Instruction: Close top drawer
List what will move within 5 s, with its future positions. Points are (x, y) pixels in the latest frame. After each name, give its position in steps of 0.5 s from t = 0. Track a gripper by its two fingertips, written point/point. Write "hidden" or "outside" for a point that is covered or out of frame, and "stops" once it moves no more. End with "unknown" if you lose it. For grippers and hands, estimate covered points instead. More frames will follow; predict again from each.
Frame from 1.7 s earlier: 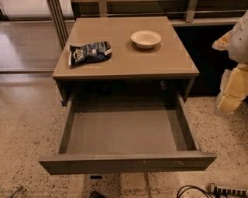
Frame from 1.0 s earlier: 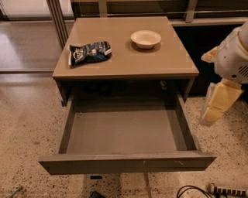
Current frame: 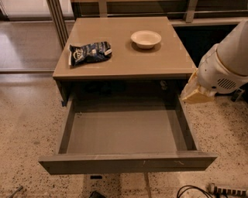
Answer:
yellow-fingered robot gripper: (182, 96)/(184, 100) (171, 109)/(172, 114) (159, 122)/(160, 127) (152, 135)/(153, 140) (153, 140)/(154, 144) (153, 156)/(153, 161) (149, 172)/(150, 177) (146, 181)/(147, 186) (145, 176)/(146, 181) (143, 172)/(144, 176) (142, 165)/(143, 169)

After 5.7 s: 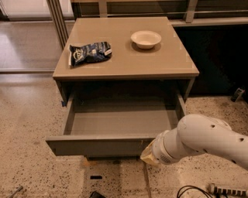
grey top drawer: (125, 116) (125, 114) (125, 110) (125, 105) (125, 103) (125, 102) (124, 97) (124, 90) (124, 88) (124, 87) (124, 84)
yellow-fingered robot gripper: (141, 156)/(142, 159) (137, 148)/(139, 151) (136, 143)/(137, 146) (134, 137)/(135, 140) (132, 134)/(133, 137) (133, 131)/(134, 134) (134, 128)/(135, 131) (135, 122)/(137, 124) (136, 117)/(137, 119) (134, 105)/(136, 108) (133, 98)/(134, 101)

